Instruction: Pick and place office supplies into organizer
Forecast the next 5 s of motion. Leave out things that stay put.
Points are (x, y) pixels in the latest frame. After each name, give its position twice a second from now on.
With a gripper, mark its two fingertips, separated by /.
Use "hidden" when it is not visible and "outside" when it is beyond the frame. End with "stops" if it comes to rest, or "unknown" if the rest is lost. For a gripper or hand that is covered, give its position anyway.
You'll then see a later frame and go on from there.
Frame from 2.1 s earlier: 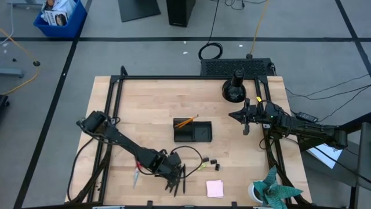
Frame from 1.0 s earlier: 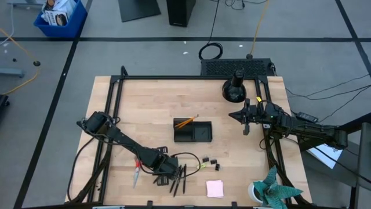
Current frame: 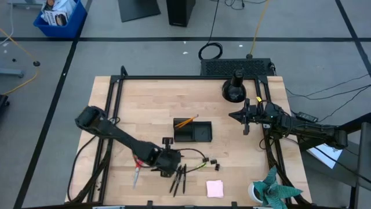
black pen: (166, 166) (171, 150) (177, 135) (182, 122) (184, 123) (184, 123) (184, 123) hidden (184, 124) stops
robot's left gripper: (176, 156)/(176, 157) (194, 132)/(194, 133) (191, 121)/(191, 121) (189, 120)/(189, 121) (188, 120)/(188, 121) (187, 121)/(187, 122) (187, 120)/(187, 124) (187, 115)/(188, 119) (176, 154)/(177, 158) (178, 172)/(178, 176) (178, 170)/(179, 174)

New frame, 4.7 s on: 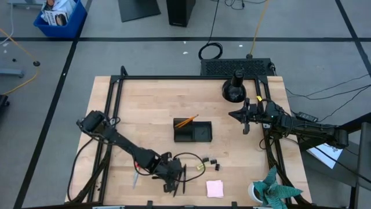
black pen: (175, 179) (172, 174) (171, 173) (171, 172) (172, 171) (173, 171) (172, 167) (175, 144) (181, 124) (182, 122) (184, 122)
robot's left gripper: (177, 173)/(178, 177) (178, 170)/(179, 174) (171, 168)/(171, 171) (173, 168)/(174, 171) (177, 167)/(177, 171) (179, 169)/(179, 170) (182, 163)/(182, 163) (192, 140)/(192, 141) (196, 123)/(196, 124) (189, 118)/(189, 119) (190, 121)/(190, 122)

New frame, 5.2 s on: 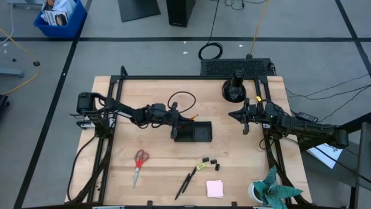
robot's left gripper: (190, 122)/(190, 122) (189, 121)/(189, 122) (190, 119)/(190, 123) (187, 122)/(187, 127) (182, 156)/(183, 161) (188, 173)/(189, 178) (170, 161)/(172, 164) (161, 159)/(163, 161) (163, 151)/(165, 153) (166, 149)/(168, 151) (172, 145)/(173, 148)
robot's right gripper: (228, 114)/(228, 114) (228, 114)/(228, 114) (228, 114)/(228, 114) (228, 114)/(228, 114) (228, 114)/(228, 114) (228, 113)/(228, 113) (228, 119)/(228, 119) (227, 122)/(227, 122) (228, 136)/(228, 136) (225, 142)/(225, 142) (220, 152)/(218, 147)

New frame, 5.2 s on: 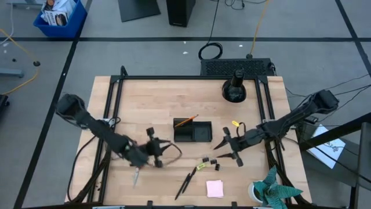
black binder clip: (213, 161) (213, 161) (213, 161) (213, 161) (213, 161) (210, 160) (205, 157) (194, 149) (188, 138) (188, 135) (188, 135)
robot's right gripper: (216, 157)/(214, 149) (211, 161)/(209, 154) (206, 157)/(205, 150) (207, 159)/(205, 152) (212, 164)/(211, 157) (212, 161)/(211, 158) (206, 156)/(206, 156) (194, 150)/(194, 150) (186, 140)/(186, 140) (186, 134)/(186, 134) (187, 133)/(187, 133)

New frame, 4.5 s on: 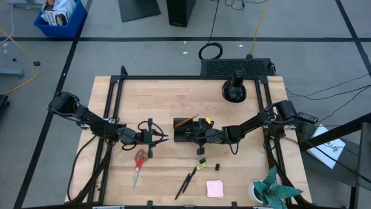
robot's right gripper: (186, 134)/(186, 134) (187, 133)/(187, 133) (187, 134)/(187, 133) (186, 145)/(186, 143) (188, 148)/(188, 146) (188, 148)/(188, 146) (194, 161)/(193, 158) (199, 167)/(197, 161) (201, 162)/(199, 156) stops

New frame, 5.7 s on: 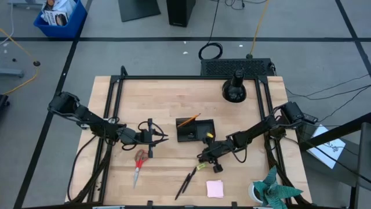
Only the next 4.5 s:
black binder clip: (202, 160) (199, 152) (192, 138) (191, 137) (190, 136) (190, 136) (190, 136) (190, 136) hidden (191, 136)
robot's right gripper: (200, 160)/(200, 159) (196, 153)/(196, 153) (190, 139)/(190, 139) (188, 137)/(188, 137) (187, 136)/(187, 136) (187, 135)/(187, 135) (188, 135)/(188, 134) (187, 137)/(187, 135) (186, 139)/(187, 136) (188, 145)/(188, 142)

